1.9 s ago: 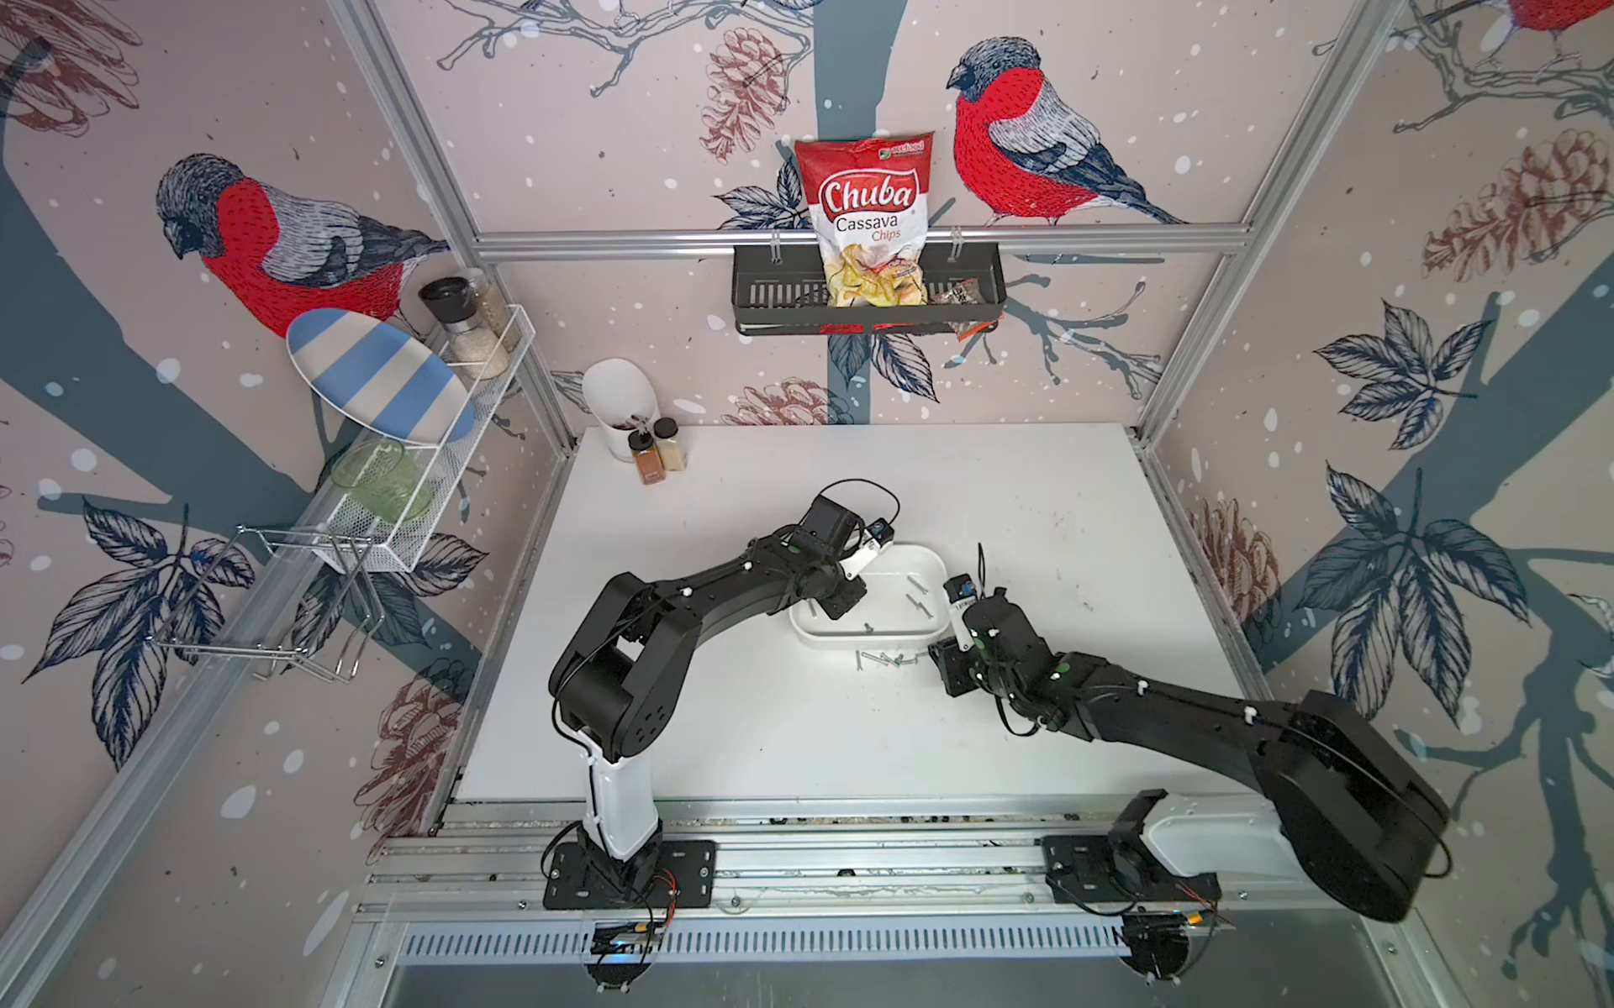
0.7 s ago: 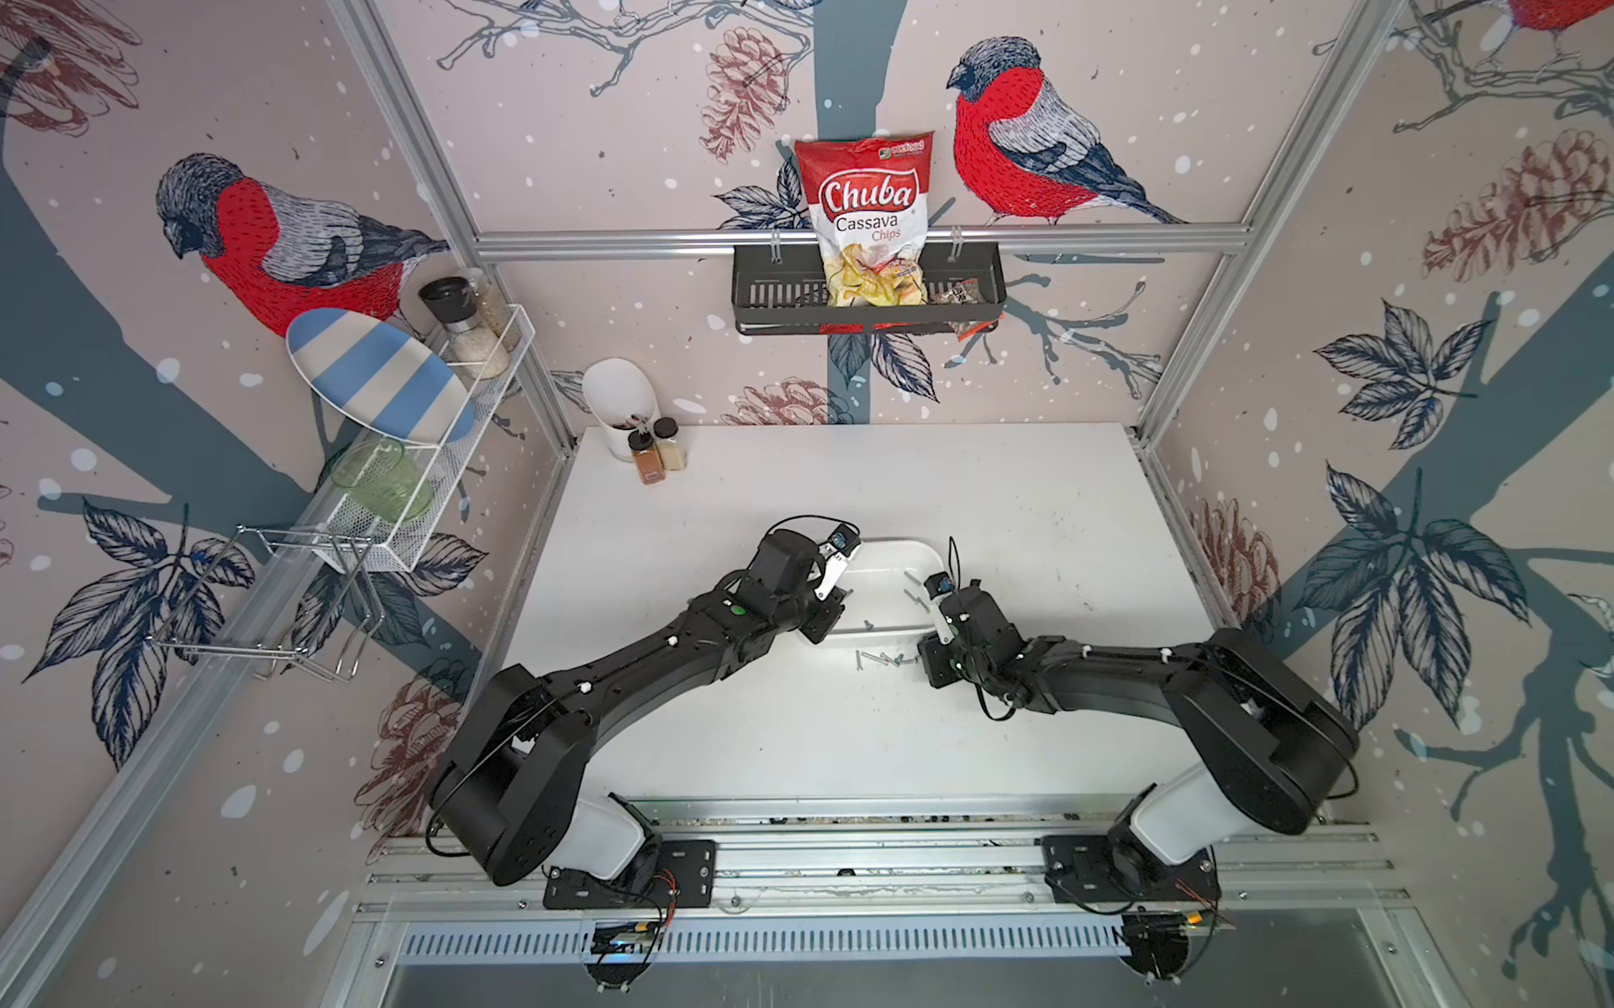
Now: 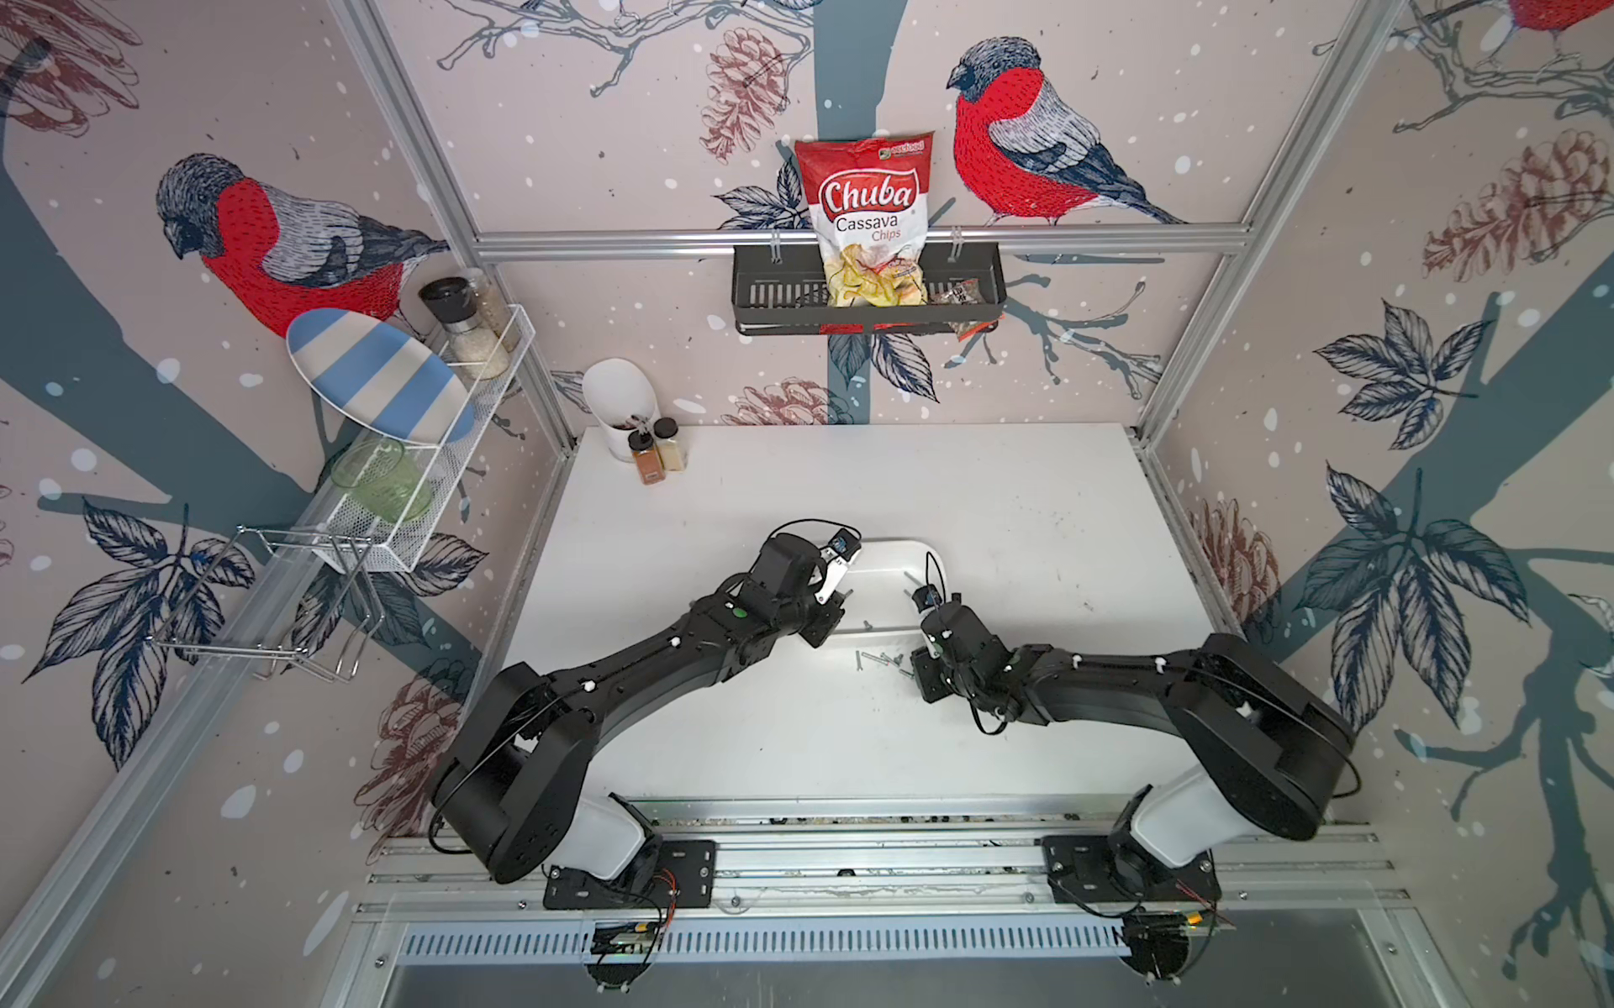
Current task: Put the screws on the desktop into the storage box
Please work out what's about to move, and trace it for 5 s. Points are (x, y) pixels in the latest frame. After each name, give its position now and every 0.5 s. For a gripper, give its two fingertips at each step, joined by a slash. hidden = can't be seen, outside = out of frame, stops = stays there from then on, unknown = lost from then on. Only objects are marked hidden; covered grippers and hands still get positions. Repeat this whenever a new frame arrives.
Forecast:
robot's left gripper: (829, 586)/(843, 599) (828, 587)/(841, 599) (828, 587)/(841, 600) (827, 588)/(842, 601) (830, 589)/(844, 602) (864, 618)/(874, 636) (894, 679)/(896, 699) (893, 682)/(894, 703) (911, 662)/(910, 684) (910, 661)/(910, 676) (911, 663)/(911, 671)
robot's right gripper: (912, 662)/(931, 654) (916, 666)/(929, 660) (916, 666)/(923, 663) (914, 673)/(926, 667) (917, 672)/(919, 671) (933, 579)/(935, 578) (914, 584)/(916, 583) (909, 585)/(915, 583) (919, 573)/(929, 570) stops

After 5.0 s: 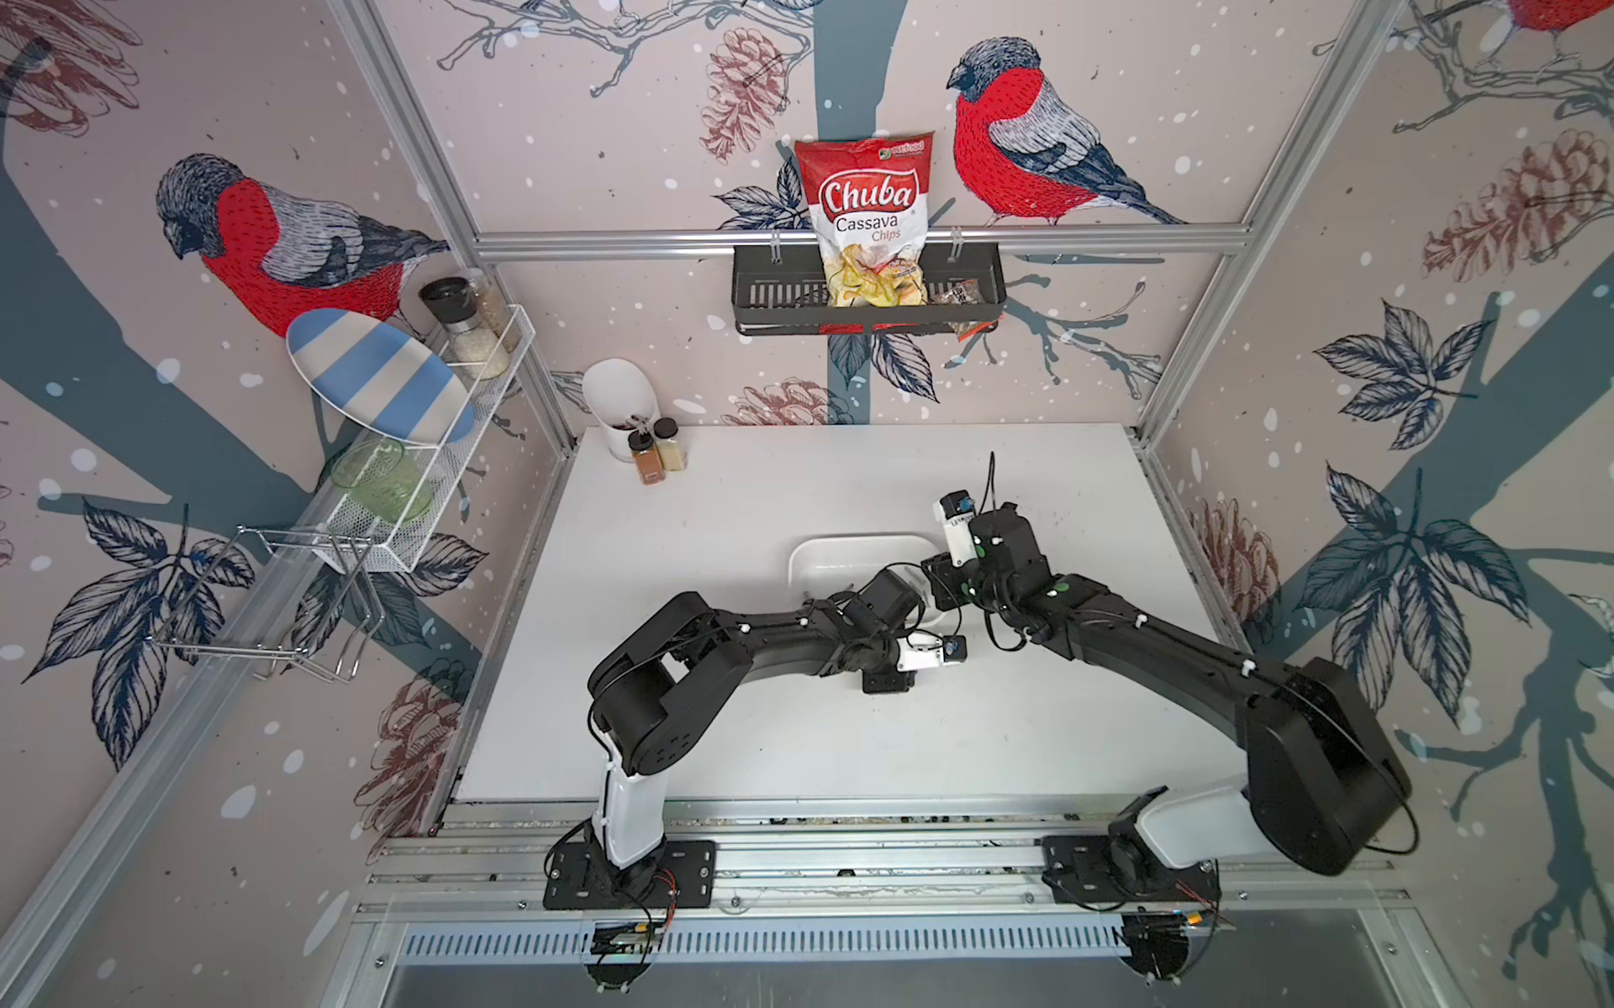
robot's left gripper: (911, 663)/(911, 671) (910, 659)/(911, 668) (911, 664)/(911, 666) (910, 663)/(910, 665) (887, 641)/(888, 644) (868, 623)/(870, 628) (868, 624)/(871, 630) (868, 624)/(871, 630) (868, 625)/(872, 631) (870, 626)/(873, 632) (853, 644)/(857, 650)
robot's right gripper: (921, 565)/(932, 562) (918, 567)/(929, 564) (922, 565)/(932, 562) (948, 561)/(965, 558) (1000, 612)/(1021, 614) (947, 659)/(965, 657) (941, 663)/(962, 659) (948, 669)/(964, 666) (955, 677)/(962, 676) (952, 680)/(956, 679) (931, 618)/(934, 618)

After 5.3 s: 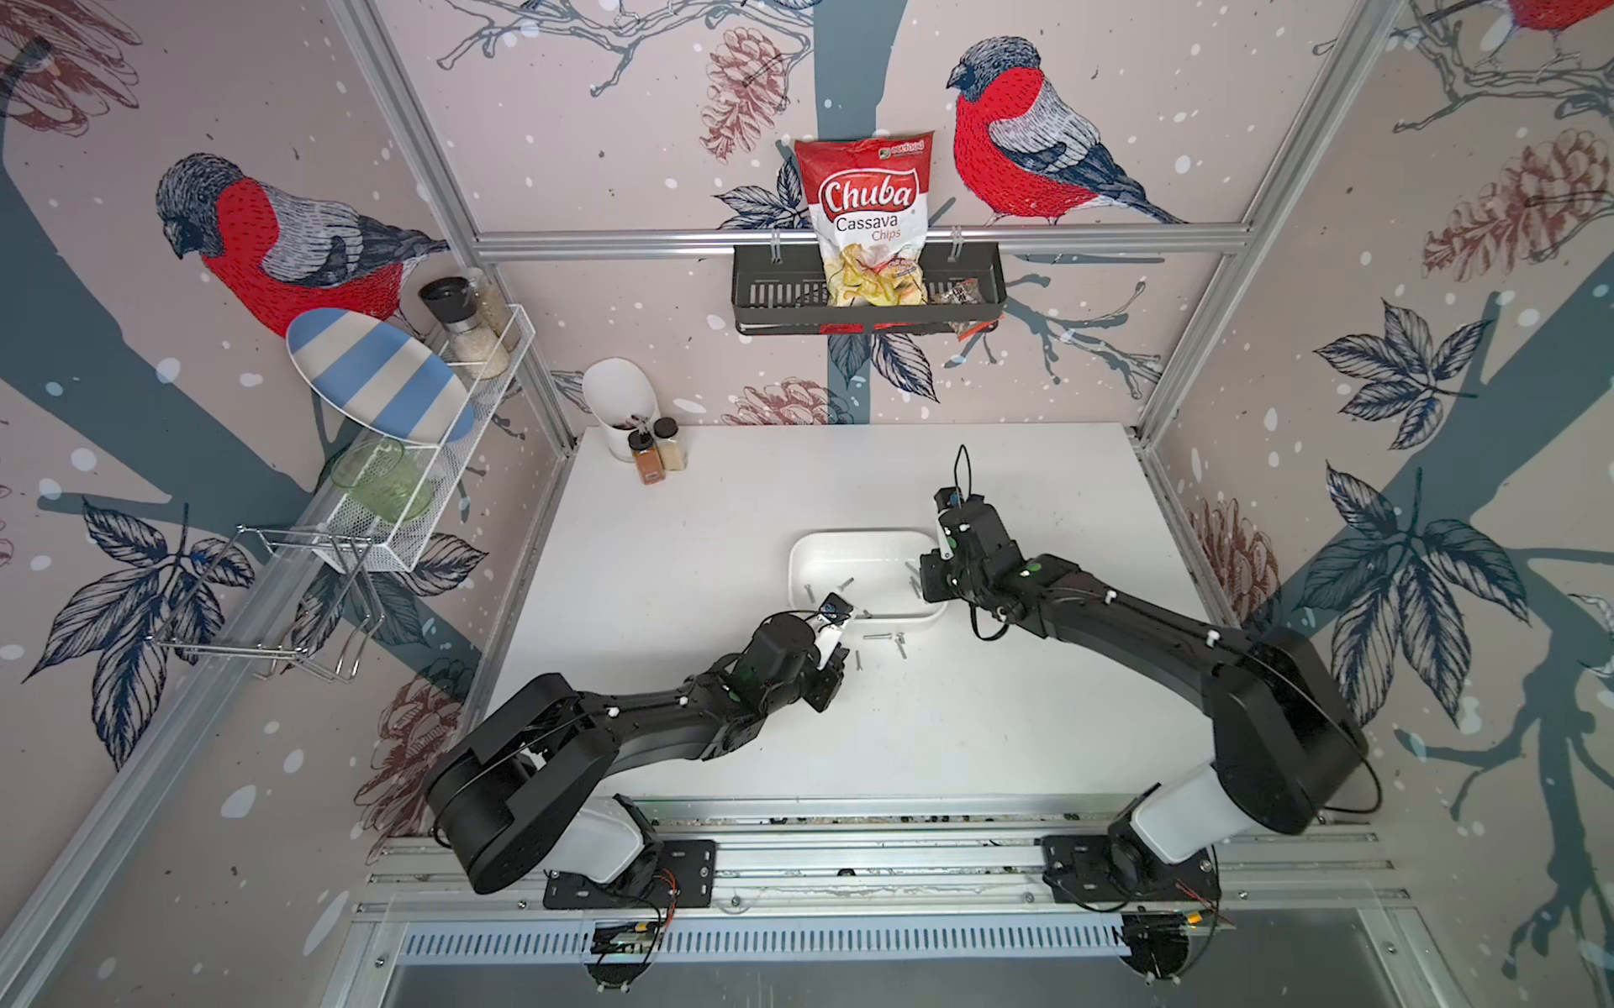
robot's left gripper: (840, 647)/(847, 653) (844, 655)/(854, 662) (857, 653)/(862, 656) (865, 652)/(870, 656) (870, 656)/(872, 657) (865, 655)/(873, 660) (868, 661)/(871, 663) (864, 630)/(867, 631) (836, 573)/(838, 574) stops
robot's right gripper: (927, 564)/(930, 564) (909, 567)/(912, 566) (900, 572)/(907, 569) (901, 570)/(910, 566) (905, 569)/(915, 566) (910, 568)/(920, 564) (912, 567)/(921, 564) (925, 560)/(936, 556) (914, 591)/(929, 586) (919, 655)/(933, 651) (903, 664)/(917, 659)

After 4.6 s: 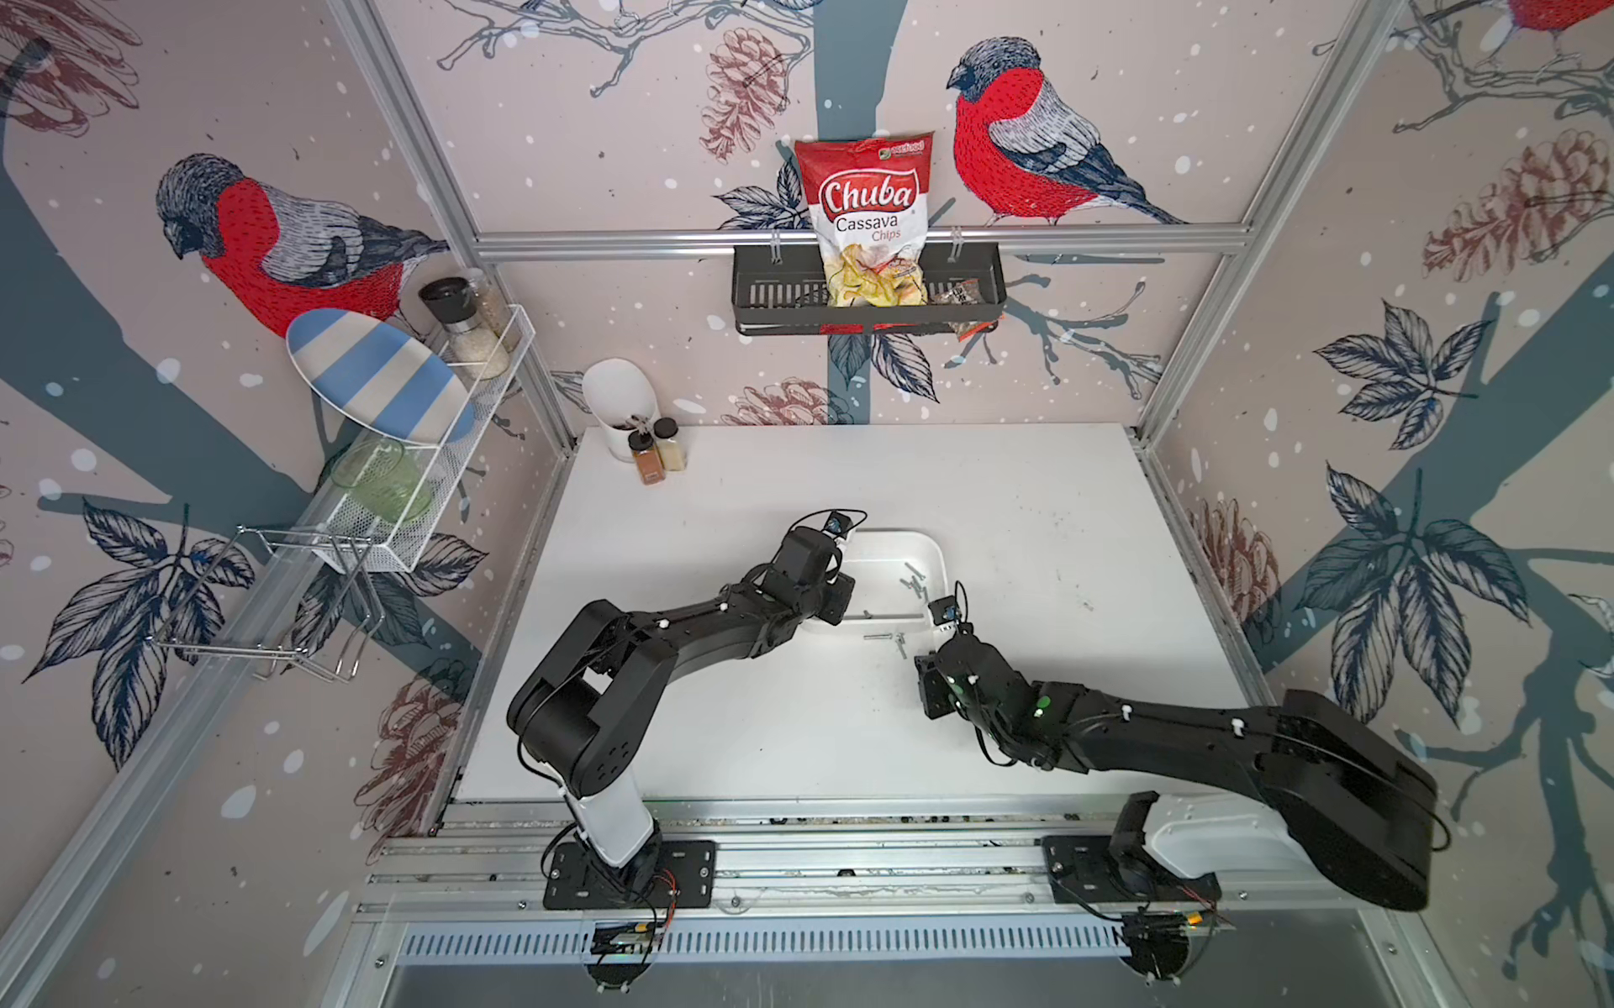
robot's left gripper: (838, 576)/(840, 577) (837, 577)/(839, 578) (834, 575)/(840, 578) (832, 572)/(839, 575) (833, 575)/(839, 578) (830, 585)/(837, 588) (834, 625)/(841, 629) (844, 649)/(851, 654) (845, 649)/(854, 656) (851, 636)/(864, 645) (865, 627)/(876, 637)
robot's right gripper: (916, 660)/(930, 656) (902, 664)/(917, 659) (901, 661)/(915, 657) (901, 656)/(911, 653) (903, 649)/(905, 648) (907, 652)/(909, 651) (915, 583)/(917, 583) (906, 568)/(908, 568) (908, 573)/(916, 571) (917, 592)/(929, 588) (937, 607)/(951, 603)

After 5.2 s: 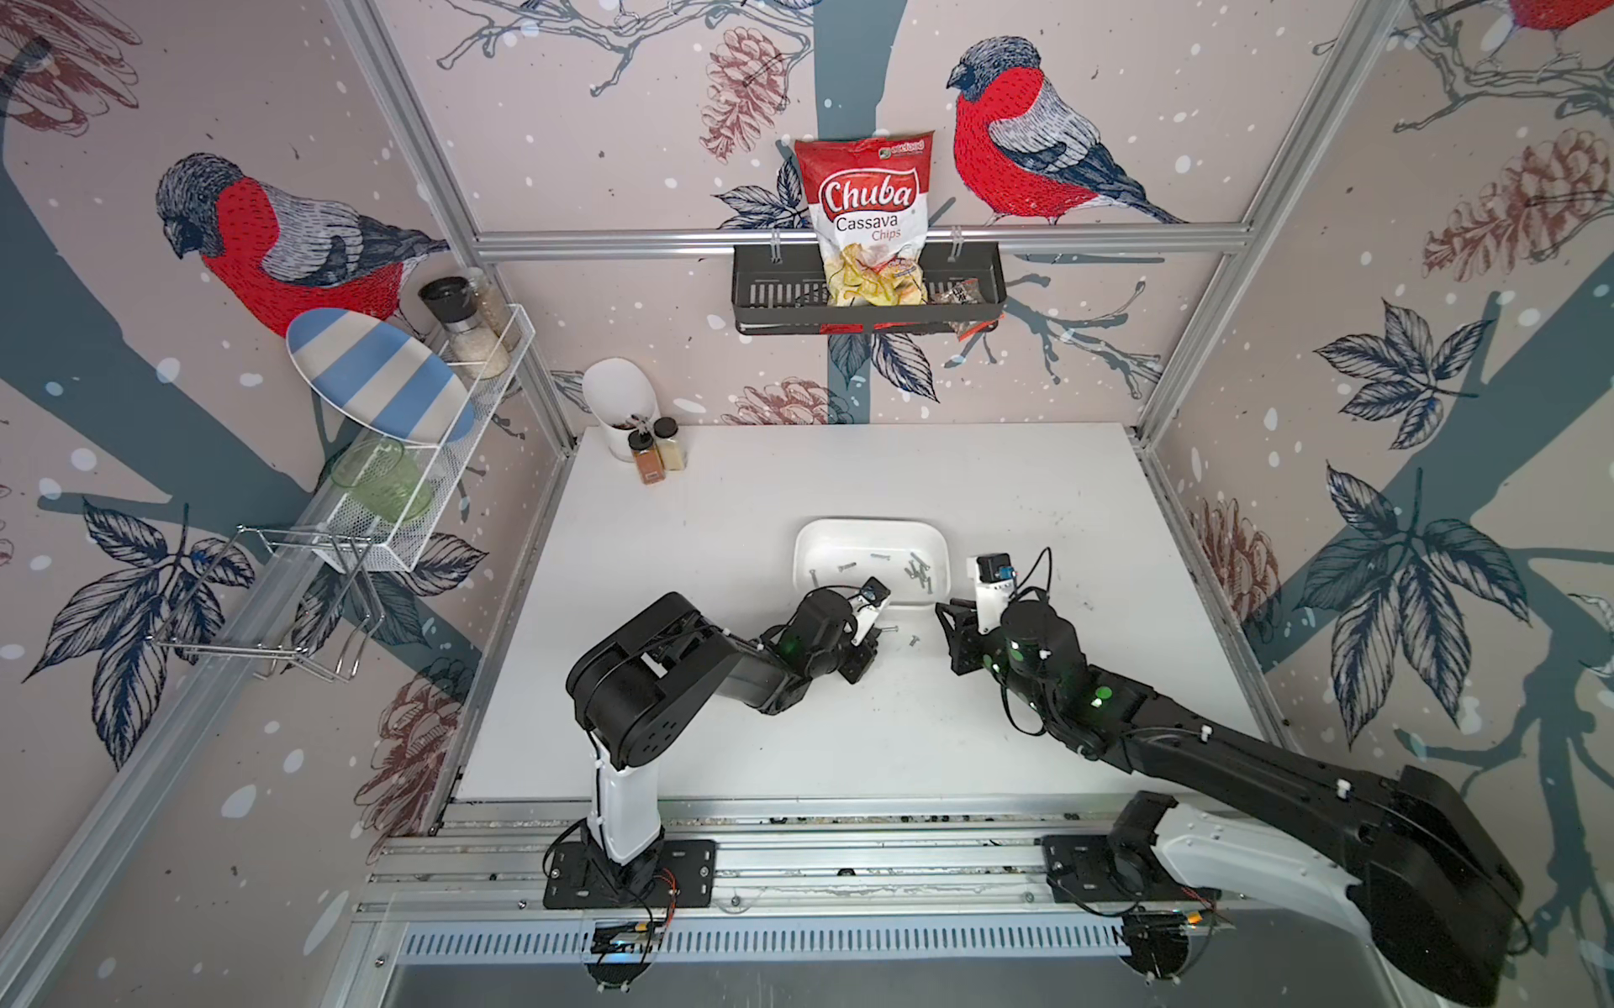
small metal screw: (885, 630) (891, 633) (895, 633) hidden hidden hidden hidden hidden (865, 597) stops
robot's left gripper: (872, 629)/(879, 635) (882, 639)/(887, 644) (890, 638)/(897, 647) (896, 641)/(898, 643) (887, 643)/(889, 645) (875, 574)/(878, 576) (856, 572)/(858, 574) (853, 567)/(860, 572) (848, 569)/(859, 576) (833, 585)/(846, 593) (823, 605)/(837, 614)
robot's right gripper: (937, 607)/(951, 603) (937, 613)/(950, 610) (943, 621)/(956, 618) (956, 639)/(969, 635) (956, 651)/(970, 648) (946, 661)/(961, 657) (917, 664)/(934, 660) (904, 644)/(923, 640) stops

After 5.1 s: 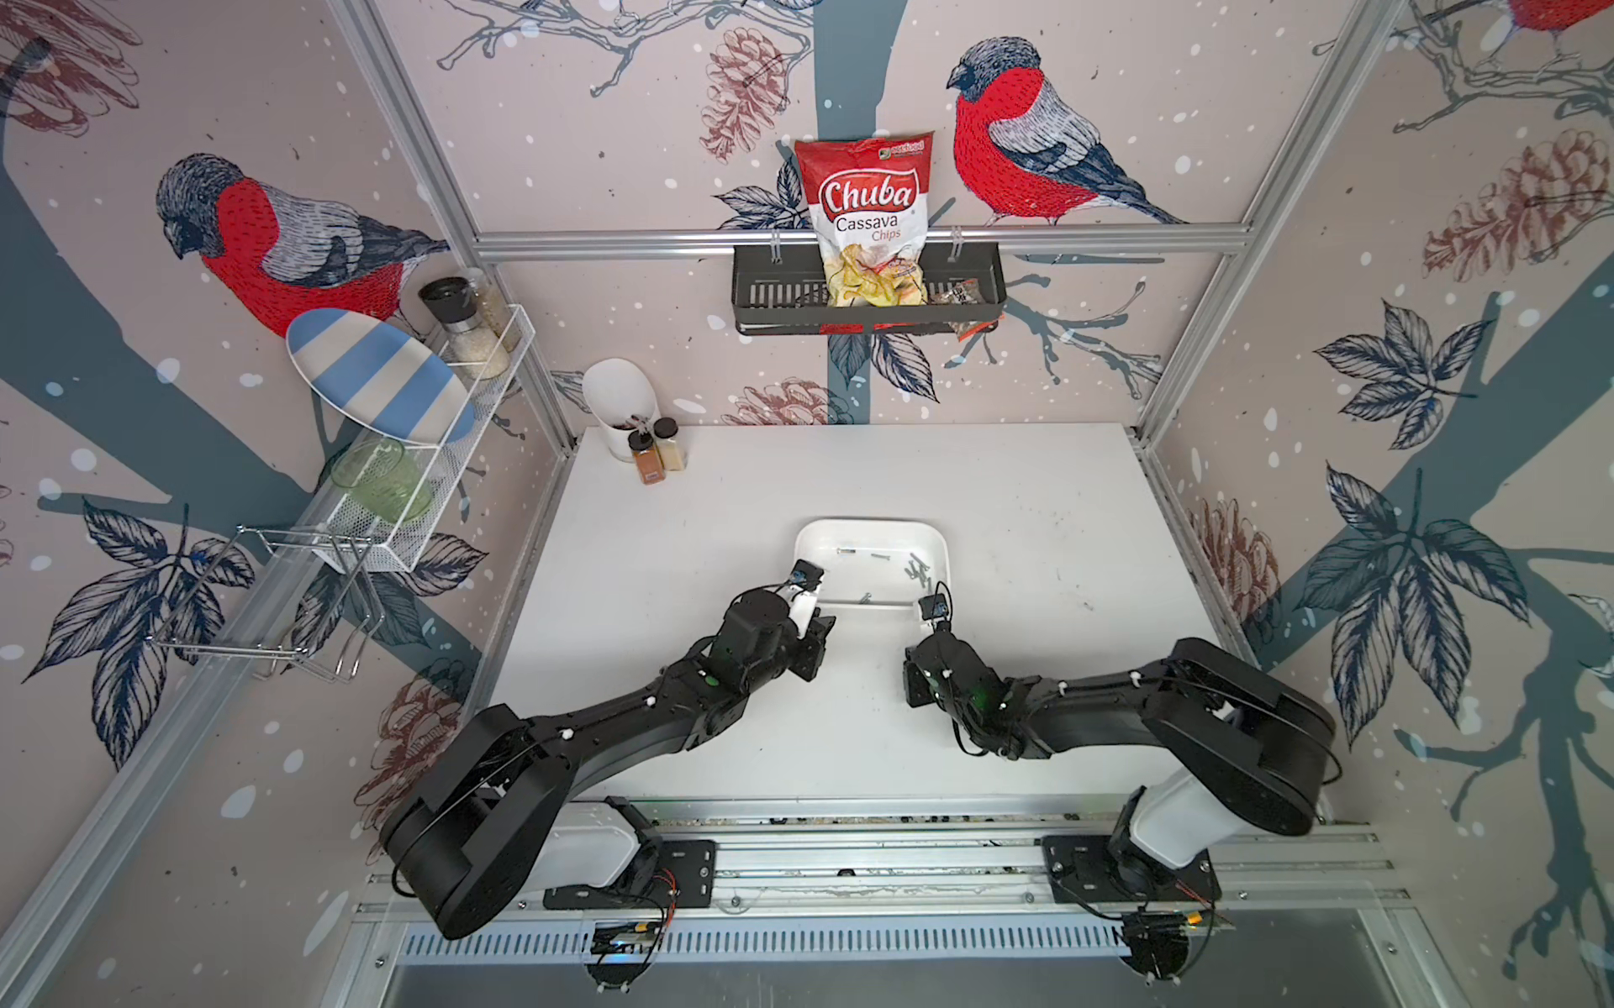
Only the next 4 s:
robot's left gripper: (819, 611)/(833, 620) (815, 613)/(830, 621) (813, 611)/(829, 620) (813, 614)/(830, 623) (804, 598)/(830, 612) (706, 547)/(765, 563) (655, 562)/(711, 567) (632, 569)/(690, 568) (630, 568)/(689, 565)
robot's right gripper: (907, 652)/(916, 650) (906, 581)/(915, 579) (908, 553)/(916, 551) (909, 561)/(919, 558) (902, 554)/(920, 550) (1014, 525)/(1074, 531) (1045, 564)/(1103, 570) (1065, 569)/(1126, 579) (1068, 559)/(1130, 569)

